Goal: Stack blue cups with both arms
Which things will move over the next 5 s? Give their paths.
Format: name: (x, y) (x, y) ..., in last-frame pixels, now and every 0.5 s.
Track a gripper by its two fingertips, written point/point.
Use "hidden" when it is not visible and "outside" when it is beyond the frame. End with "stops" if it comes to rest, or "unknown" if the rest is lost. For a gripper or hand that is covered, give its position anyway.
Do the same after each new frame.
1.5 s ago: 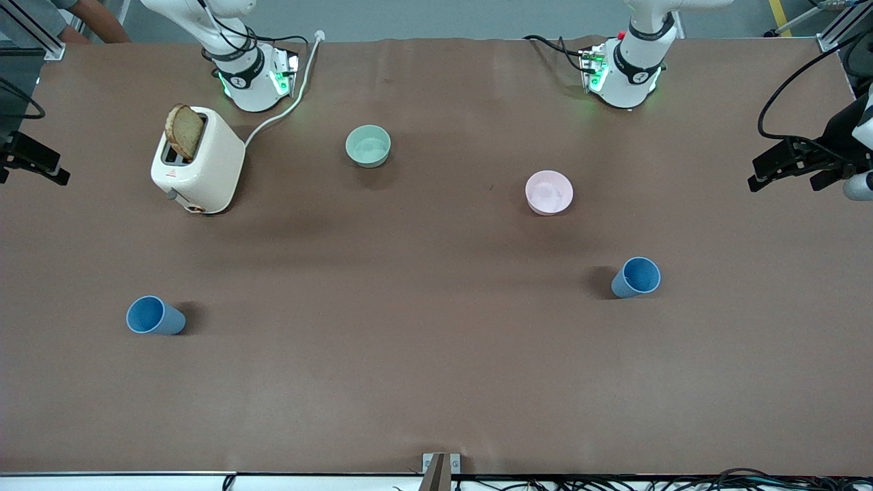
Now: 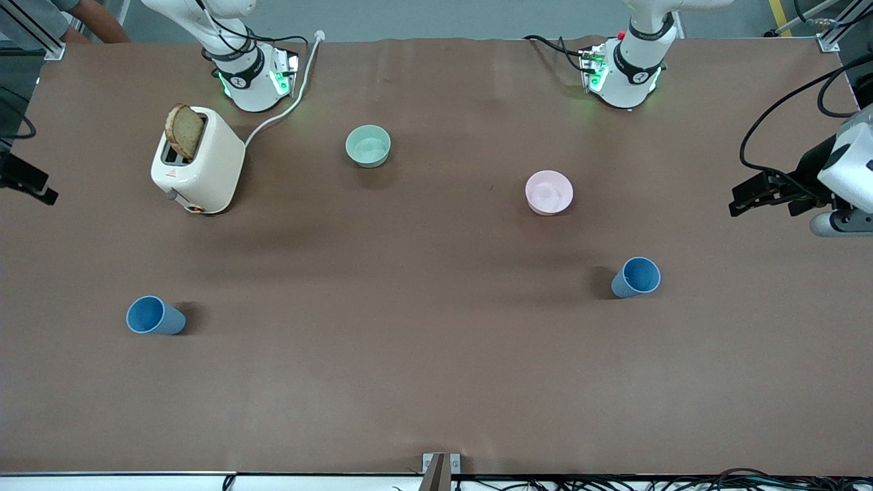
blue cup: (155, 315) (155, 315) (155, 315) (155, 315) (155, 315) (152, 318) (127, 305) (92, 255) (85, 210) (89, 202) (93, 194)
blue cup: (636, 277) (636, 277) (636, 277) (636, 277) (636, 277) (636, 279) (621, 283) (558, 273) (488, 254) hidden hidden
robot's left gripper: (734, 212)/(788, 211) (720, 236)/(771, 234) (677, 272)/(720, 270) (649, 275)/(688, 274) (640, 277)/(672, 276) (651, 277)/(656, 277) (656, 286)/(658, 286) (573, 274)/(576, 275) (477, 253)/(479, 254) (450, 243)/(452, 245) (441, 237)/(442, 239)
robot's right gripper: outside/(52, 201) (15, 264)/(63, 266) (68, 300)/(105, 302) (100, 313)/(132, 315) (117, 313)/(145, 315) (132, 316)/(138, 317) (105, 320)/(107, 320) (62, 255)/(64, 255) (56, 188)/(59, 188) (68, 184)/(71, 184) (69, 185)/(72, 186)

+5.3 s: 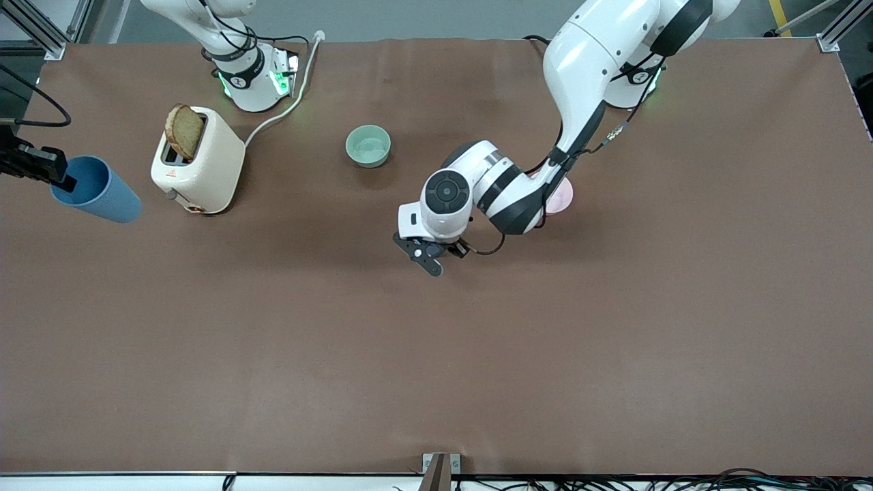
blue cup: (96, 190) (110, 190) (227, 203) (346, 216) (416, 219) (430, 217) (432, 225) (430, 231) stops
robot's left gripper: (441, 241)/(444, 244) (428, 235)/(447, 251) (509, 267)/(554, 287) (662, 311)/(713, 317) (718, 283)/(774, 283) (777, 249)/(835, 242) (767, 216)/(825, 212) (755, 215)/(810, 211) (749, 219)/(804, 215) (749, 217)/(803, 214) (756, 207)/(812, 204)
robot's right gripper: (69, 186)/(72, 186) (80, 186)/(83, 186) (187, 206)/(190, 206) (331, 214)/(333, 214) (399, 217)/(402, 217) (409, 214)/(412, 214) (412, 221)/(414, 221) (402, 226)/(421, 228) (298, 230)/(338, 238) (140, 226)/(182, 236) (22, 180)/(75, 188)

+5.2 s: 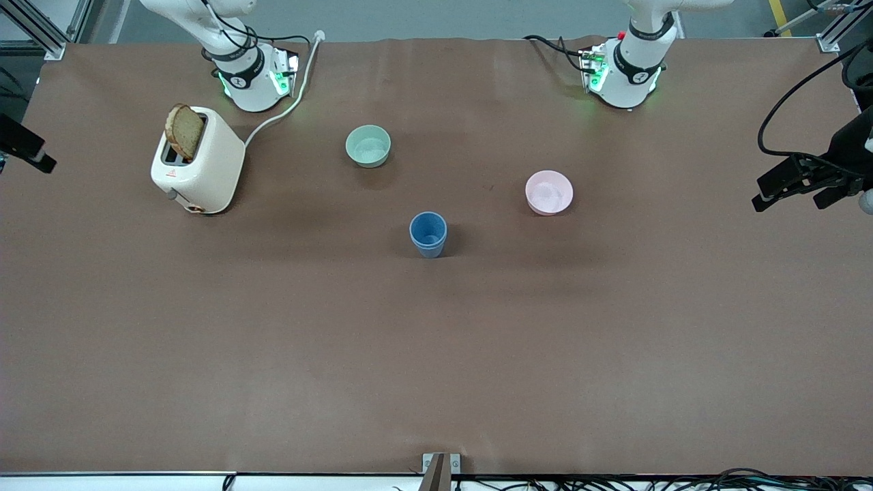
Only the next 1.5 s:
robot's right gripper: outside/(52, 169) outside/(57, 167) (9, 160)/(66, 164) (12, 157)/(68, 161)

